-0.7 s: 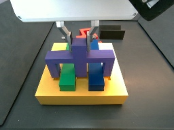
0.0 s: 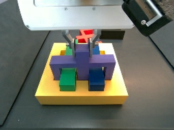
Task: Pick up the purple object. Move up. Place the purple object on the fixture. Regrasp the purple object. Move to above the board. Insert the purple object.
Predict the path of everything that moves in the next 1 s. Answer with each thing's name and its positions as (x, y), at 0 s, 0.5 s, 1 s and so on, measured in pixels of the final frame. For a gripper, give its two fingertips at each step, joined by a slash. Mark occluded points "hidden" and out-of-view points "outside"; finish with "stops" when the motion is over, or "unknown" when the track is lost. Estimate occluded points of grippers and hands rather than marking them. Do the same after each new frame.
purple three-pronged block: (82, 64) (80, 65) (81, 69)
robot gripper: (74, 57)/(91, 56) (72, 58)/(88, 58) (73, 63)/(88, 63)

